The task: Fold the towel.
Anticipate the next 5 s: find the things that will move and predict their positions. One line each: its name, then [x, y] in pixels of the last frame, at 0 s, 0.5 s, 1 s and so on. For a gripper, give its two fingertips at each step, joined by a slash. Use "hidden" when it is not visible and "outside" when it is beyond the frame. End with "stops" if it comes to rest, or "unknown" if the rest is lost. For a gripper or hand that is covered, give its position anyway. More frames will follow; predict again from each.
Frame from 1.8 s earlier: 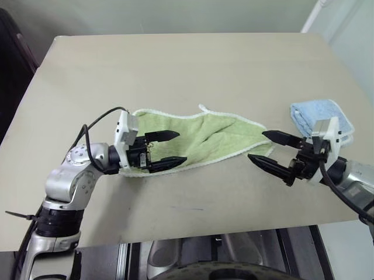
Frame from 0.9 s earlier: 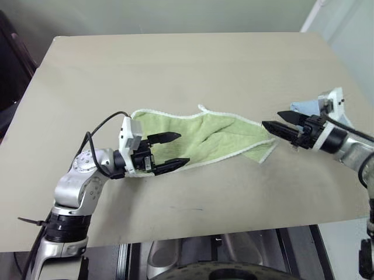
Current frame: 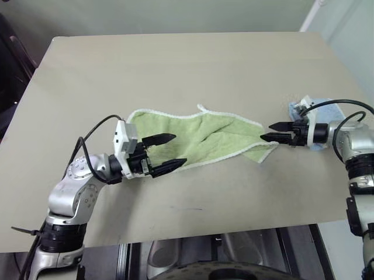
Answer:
green towel with white trim: [193, 141] [193, 141] [197, 140] [200, 139] [202, 136] [209, 128] [215, 122] [215, 123] [214, 124] [214, 91] [190, 53]
left gripper: [176, 136]/[188, 159] [174, 137]/[186, 160] [174, 134]/[185, 158] [168, 123]/[181, 144] [141, 100]/[158, 115] [127, 92]/[145, 103] [141, 99]/[156, 111] [149, 107]/[158, 117] [151, 110]/[154, 113] [121, 67]/[124, 68] [79, 23]/[82, 25]
right gripper: [268, 127]/[259, 136] [263, 130]/[257, 138] [267, 125]/[263, 127] [266, 111]/[263, 112] [268, 99]/[265, 101] [278, 74]/[275, 77] [286, 60]/[282, 63] [285, 64]/[281, 67] [283, 71]/[279, 73] [301, 32]/[298, 34] [293, 34]/[290, 36]

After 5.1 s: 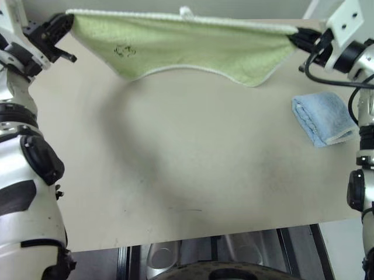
green towel with white trim: [185, 45] [183, 71] [185, 138] [186, 156] [191, 117] [191, 73] [184, 55] [190, 88] [195, 127] [197, 146] [198, 150]
left gripper: [71, 15]/[74, 16] [77, 38]/[80, 40] [88, 122]/[91, 123] [94, 146]/[97, 148] [77, 83]/[80, 85] [79, 36]/[83, 38] [73, 16]/[77, 18] [82, 68]/[85, 70] [90, 125]/[93, 127] [95, 149]/[97, 151] [99, 135]/[102, 137]
right gripper: [291, 34]/[288, 37] [286, 45]/[283, 47] [279, 131]/[276, 133] [277, 155]/[274, 157] [298, 110]/[295, 112] [297, 42]/[294, 44] [294, 24]/[291, 26] [296, 80]/[292, 82] [294, 138]/[291, 140] [294, 163]/[290, 165] [291, 156]/[288, 158]

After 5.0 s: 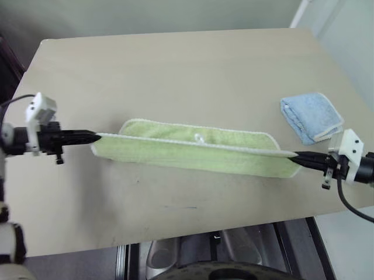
green towel with white trim: [198, 150] [198, 147] [199, 145] [200, 144] [201, 144] [203, 145] [205, 146] [207, 147] [207, 147] [207, 147] [210, 148]
left gripper: [99, 135]/[102, 137] [110, 126]/[115, 130] [122, 117]/[128, 122] [131, 112]/[141, 121] [152, 112]/[161, 126] [171, 119]/[179, 136] [192, 134]/[198, 154] [202, 145]/[207, 166] [200, 147]/[205, 169] [199, 148]/[203, 169] [198, 142]/[204, 163]
right gripper: [291, 156]/[288, 158] [286, 145]/[280, 150] [280, 133]/[272, 142] [274, 129]/[266, 137] [268, 138]/[261, 135] [265, 149]/[260, 139] [272, 168]/[269, 156] [280, 175]/[277, 158] [286, 175]/[284, 158] [288, 169]/[287, 159] [295, 169]/[293, 163]

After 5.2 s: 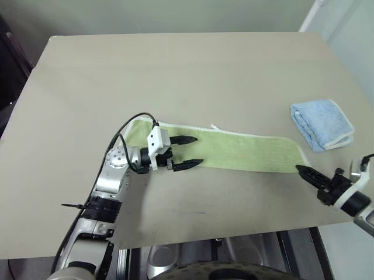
green towel with white trim: [212, 148] [208, 147] [196, 146] [189, 145] [189, 145] [205, 143] [214, 142] [209, 141] [200, 142] [184, 145] [184, 144]
left gripper: [198, 139]/[204, 160] [198, 114]/[207, 134] [189, 112]/[199, 130] [188, 111]/[197, 129] [187, 112]/[197, 131] [189, 112]/[199, 130] [192, 111]/[202, 129] [195, 109]/[205, 127] [190, 97]/[200, 114] [171, 71]/[184, 85] [176, 76]/[189, 91]
right gripper: [298, 170]/[296, 166] [274, 143]/[272, 139] [238, 149]/[235, 146] [206, 158]/[204, 156] [205, 156]/[203, 154] [256, 134]/[254, 131] [285, 119]/[283, 115] [272, 115]/[270, 111] [248, 125]/[246, 122] [205, 159]/[203, 158] [203, 149]/[199, 150]

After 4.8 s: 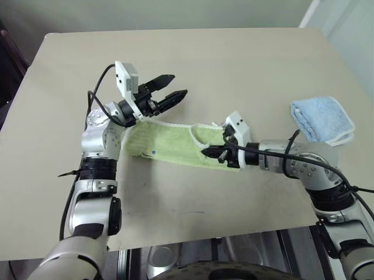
left gripper: [175, 76]/[188, 90] [178, 77]/[191, 92] [179, 83]/[191, 98] [182, 90]/[193, 106] [181, 90]/[192, 106] [169, 71]/[184, 87] [175, 85]/[188, 104] [197, 119]/[202, 127] [209, 139]/[210, 140] [207, 152]/[208, 154] [186, 152]/[190, 154]
right gripper: [203, 152]/[200, 151] [202, 144]/[196, 149] [226, 137]/[217, 143] [234, 151]/[231, 152] [226, 140]/[223, 142] [211, 128]/[209, 129] [223, 118]/[221, 118] [230, 116]/[228, 117] [225, 121]/[224, 122] [216, 134]/[214, 135] [210, 136]/[208, 137]

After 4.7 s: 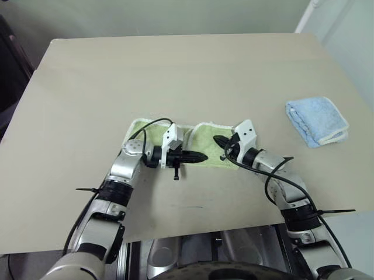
green towel with white trim: [182, 144] [181, 144] [181, 144] [181, 144] [181, 144] [182, 144] [182, 144] [184, 143] [197, 140] [206, 142] [212, 145]
left gripper: [207, 157]/[209, 158] [172, 149]/[177, 151] [137, 141]/[146, 144] [116, 144]/[126, 142] [122, 152]/[130, 139] [125, 150]/[133, 134] [127, 148]/[134, 135] [134, 139]/[136, 136] [164, 113]/[166, 110] [202, 130]/[204, 129] [230, 149]/[231, 148]
right gripper: [214, 136]/[213, 137] [207, 136]/[206, 137] [200, 136]/[198, 138] [196, 136]/[194, 138] [200, 138]/[198, 143] [203, 134]/[199, 148] [205, 130]/[200, 149] [208, 132]/[202, 150] [236, 128]/[227, 145] [245, 128]/[235, 144] [253, 129]/[242, 144]

